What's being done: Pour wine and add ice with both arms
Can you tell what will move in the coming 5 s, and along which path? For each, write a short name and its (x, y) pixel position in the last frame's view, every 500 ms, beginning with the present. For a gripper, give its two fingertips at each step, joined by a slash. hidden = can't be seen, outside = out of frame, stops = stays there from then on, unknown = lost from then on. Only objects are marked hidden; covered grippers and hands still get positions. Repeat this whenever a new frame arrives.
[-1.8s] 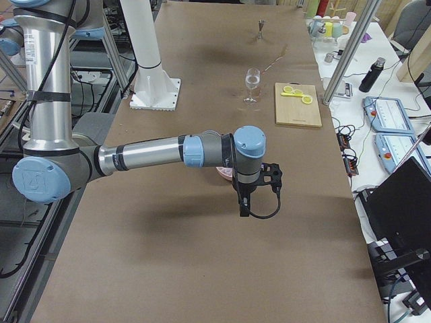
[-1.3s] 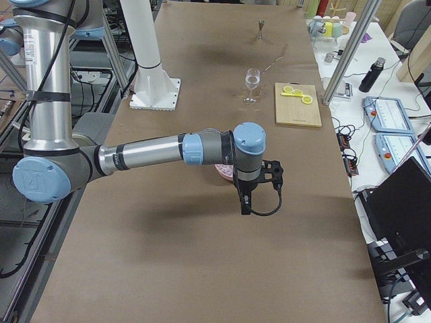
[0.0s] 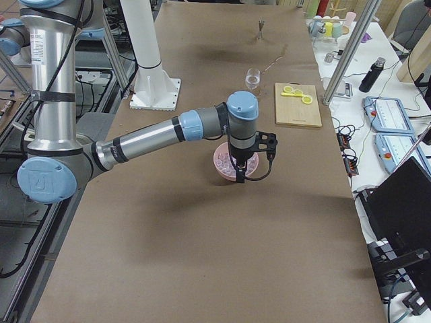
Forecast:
robot's left gripper: outside outside/(262, 6) (262, 9)/(261, 15) (261, 15)/(259, 21) (259, 19)/(257, 25) (258, 22)/(256, 28) (259, 24)/(257, 31) (260, 27)/(258, 32) stops
robot's right gripper: (243, 161)/(241, 181) (243, 150)/(240, 169) (247, 142)/(246, 159) (250, 143)/(249, 159) (245, 146)/(244, 162) (241, 144)/(240, 159) (239, 145)/(239, 160) (238, 147)/(238, 162) (237, 148)/(237, 163) (235, 150)/(235, 164) (234, 151)/(234, 164)

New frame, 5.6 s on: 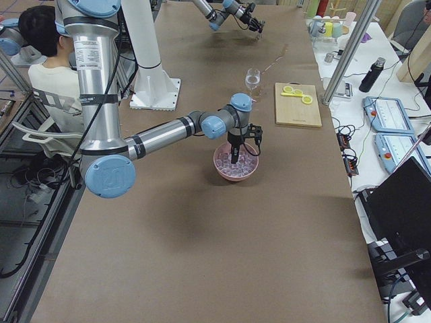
steel jigger: (261, 30) (266, 24) (272, 18) (276, 6) (277, 11) (274, 19) (268, 28) (264, 35) (260, 41) (258, 46) (258, 51)
clear ice cube: (234, 164) (234, 162) (234, 161) (234, 160) (235, 156) (238, 152) (242, 147) (246, 141) (249, 134) (251, 132) (252, 132)
robot's left gripper: (260, 30)/(259, 31) (263, 30)/(262, 31) (271, 18)/(271, 20) (277, 4)/(277, 6) (276, 6)/(276, 9) (274, 20)/(274, 23) (267, 28)/(266, 32) (262, 34)/(261, 37) (259, 42)/(258, 45) (257, 50)/(256, 53) (257, 53)/(256, 57)
robot's right gripper: (234, 153)/(234, 163) (234, 154)/(234, 162) (234, 154)/(234, 161) (234, 155)/(234, 160) (235, 150)/(234, 155) (237, 148)/(237, 154) (242, 142)/(241, 148) (247, 135)/(246, 140) (250, 127)/(250, 132) stops

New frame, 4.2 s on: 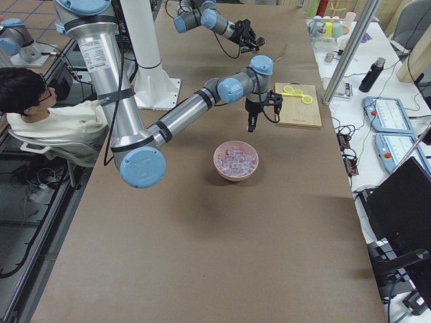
steel jigger: (259, 44) (258, 48) (258, 53) (258, 55) (257, 57) stops
robot's left gripper: (258, 45)/(257, 49) (257, 51)/(256, 55) (257, 53)/(256, 57) (257, 52)/(256, 56) (258, 55)/(257, 59) (255, 57)/(254, 61) (251, 57)/(250, 60) stops

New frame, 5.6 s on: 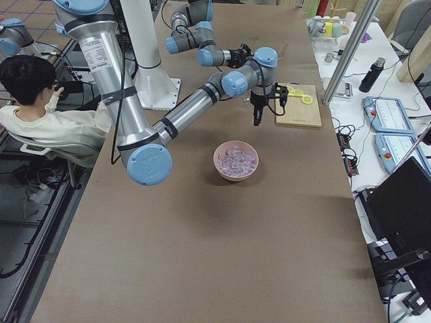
steel jigger: (253, 57) hidden hidden (277, 26) hidden hidden hidden hidden hidden hidden hidden
clear ice cube: (257, 126) (257, 117) (256, 107) (254, 94) (256, 82) (258, 74) (259, 72) (259, 70) (258, 69) (257, 71) (255, 72)
robot's left gripper: (254, 55)/(253, 59) (253, 43)/(252, 48) (263, 34)/(262, 37) (272, 28)/(272, 31) (273, 28)/(273, 31) (267, 29)/(267, 32) (263, 30)/(263, 32) (263, 23)/(263, 24) (262, 21)/(262, 23) (261, 22)/(261, 24) (259, 26)/(259, 28)
robot's right gripper: (257, 119)/(256, 125) (258, 110)/(257, 115) (257, 101)/(256, 106) (255, 89)/(253, 93) (257, 76)/(255, 80) (260, 68)/(259, 72) (264, 66)/(262, 70) (263, 67)/(262, 71) (259, 65)/(257, 68) (257, 66)/(255, 70) (256, 68)/(255, 72)

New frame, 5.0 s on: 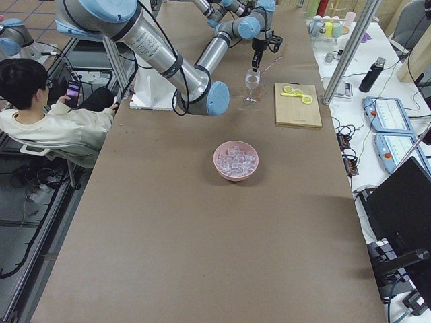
clear ice cube: (255, 72) (254, 76) (253, 79) (253, 81) (253, 81) hidden hidden hidden (253, 81) stops
robot's left gripper: (259, 26)/(259, 28) (259, 27)/(259, 29) (258, 26)/(258, 30) (251, 25)/(249, 31) (238, 17)/(236, 22) (237, 3)/(236, 6) outside outside outside outside outside
robot's right gripper: (256, 68)/(255, 72) (256, 68)/(255, 72) (258, 65)/(254, 73) (267, 69)/(264, 79) (282, 84)/(281, 95) (294, 103)/(295, 115) (290, 137)/(295, 153) (274, 165)/(279, 185) (261, 184)/(266, 207) (253, 189)/(256, 212) (252, 189)/(255, 212)

